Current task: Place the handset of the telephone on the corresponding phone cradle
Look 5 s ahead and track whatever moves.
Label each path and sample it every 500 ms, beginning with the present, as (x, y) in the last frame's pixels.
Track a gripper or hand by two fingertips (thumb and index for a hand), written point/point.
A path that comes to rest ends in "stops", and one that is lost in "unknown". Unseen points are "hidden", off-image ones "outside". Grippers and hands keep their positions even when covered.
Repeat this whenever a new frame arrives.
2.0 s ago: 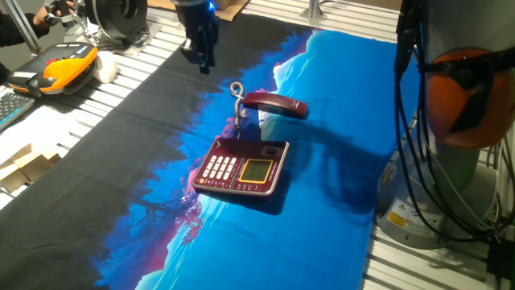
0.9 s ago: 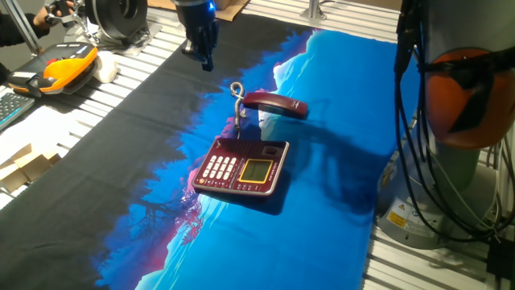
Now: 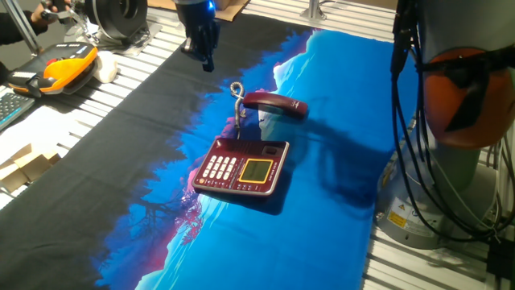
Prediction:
human hand: (43, 7)/(55, 19) outside outside outside outside outside outside (44, 1)/(55, 4) (49, 3)/(60, 6) stops
gripper: (209, 68)/(209, 68) (209, 68)/(209, 68) (209, 68)/(209, 68) (209, 68)/(209, 68) (208, 69)/(213, 65) (215, 68)/(226, 55) (231, 68)/(241, 54) (242, 73)/(250, 62) (249, 81)/(256, 70) (251, 88)/(261, 72) (251, 88)/(262, 73)

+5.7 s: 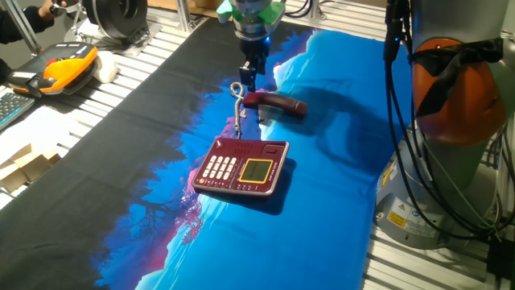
dark red telephone handset: (275, 104) (275, 104) (275, 104) (275, 104) (275, 104) (275, 104) (275, 104) (274, 102) (270, 96) (262, 90) (257, 94)
human hand: (53, 4)/(64, 6) (45, 1)/(56, 2) outside outside (40, 0)/(50, 2) (45, 1)/(55, 3) (46, 2)/(56, 3) (45, 1)/(55, 3) (38, 0)/(47, 2) outside outside
gripper: (252, 89)/(262, 73) (252, 88)/(262, 74) (252, 89)/(262, 74) (255, 90)/(262, 78) (260, 98)/(269, 83) (265, 104)/(273, 88) (267, 107)/(274, 94) (268, 107)/(272, 96) (263, 100)/(268, 90) (253, 95)/(259, 84) (249, 98)/(256, 87)

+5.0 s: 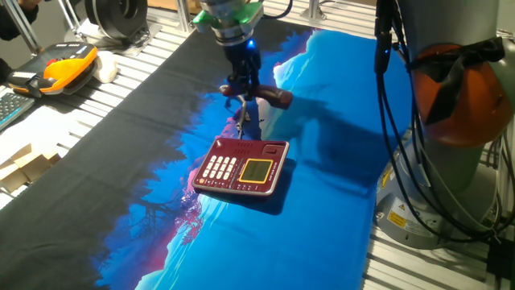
dark red telephone handset: (257, 94) (256, 103) (254, 111) (253, 118) (253, 119) (253, 120) (252, 122) (252, 129) (251, 135) (250, 140) (249, 143)
gripper: (249, 98)/(256, 87) (246, 107)/(254, 96) (245, 114)/(252, 103) (244, 122)/(252, 111) (243, 124)/(252, 113) (243, 124)/(251, 112) (242, 125)/(251, 114) (241, 135)/(249, 123) (241, 141)/(249, 128) (241, 145)/(248, 132) (240, 148)/(247, 135)

